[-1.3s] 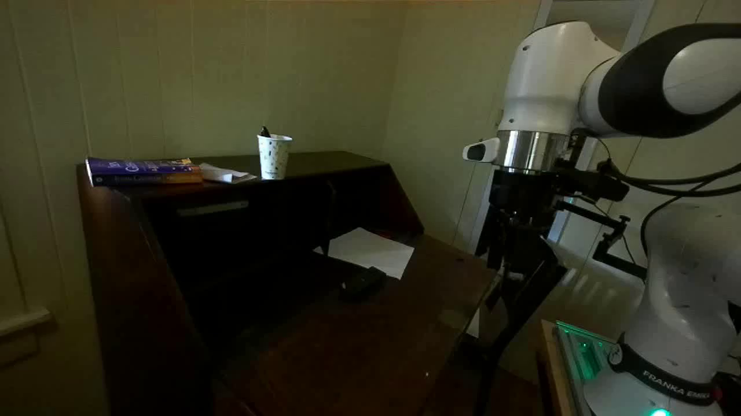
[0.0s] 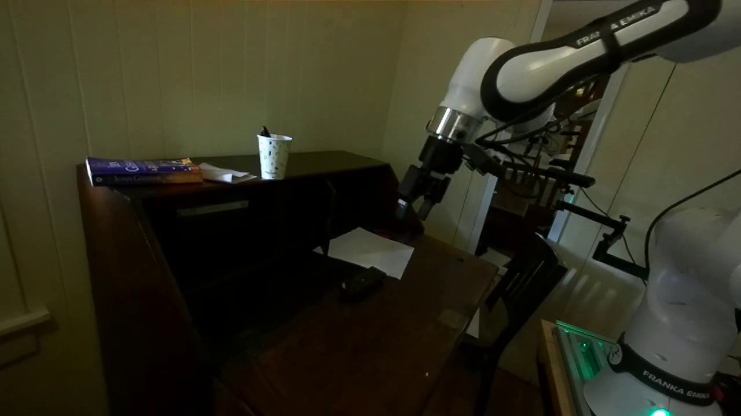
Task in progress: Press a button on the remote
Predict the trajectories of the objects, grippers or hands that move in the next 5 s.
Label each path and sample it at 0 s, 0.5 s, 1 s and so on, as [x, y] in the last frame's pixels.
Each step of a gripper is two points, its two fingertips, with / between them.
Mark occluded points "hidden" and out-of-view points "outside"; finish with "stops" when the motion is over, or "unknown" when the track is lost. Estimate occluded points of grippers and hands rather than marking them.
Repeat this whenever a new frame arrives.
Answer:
gripper: [420, 219]/[399, 219] [394, 229]/[368, 228] [395, 245]/[368, 244] [394, 245]/[367, 244] [391, 249]/[373, 249] [383, 261]/[380, 261] [383, 268]/[382, 268] stops

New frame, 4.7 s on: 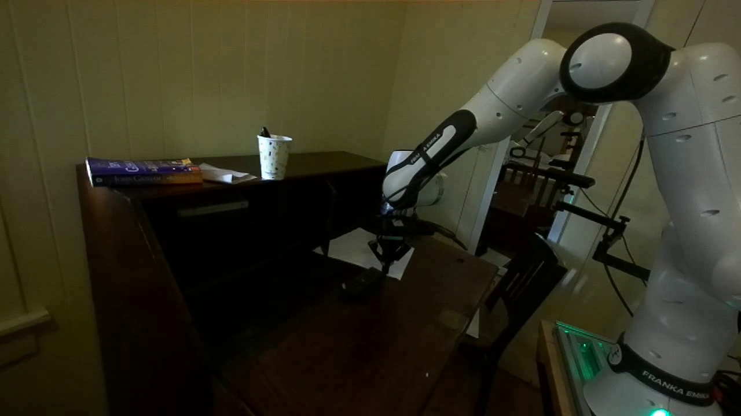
black remote control: [362, 283] [362, 283] [362, 283] [362, 283] [362, 283] [365, 285] [366, 287] [369, 291] [373, 294] stops
gripper: [386, 272]/[385, 272] [385, 271]/[384, 271] [384, 270]/[384, 270] [384, 271]/[384, 271] [382, 274]/[382, 274] [381, 273]/[380, 273] [380, 273]/[379, 273] [378, 273]/[378, 273] [375, 271]/[375, 271] [396, 252]/[383, 250] [426, 223]/[402, 225]

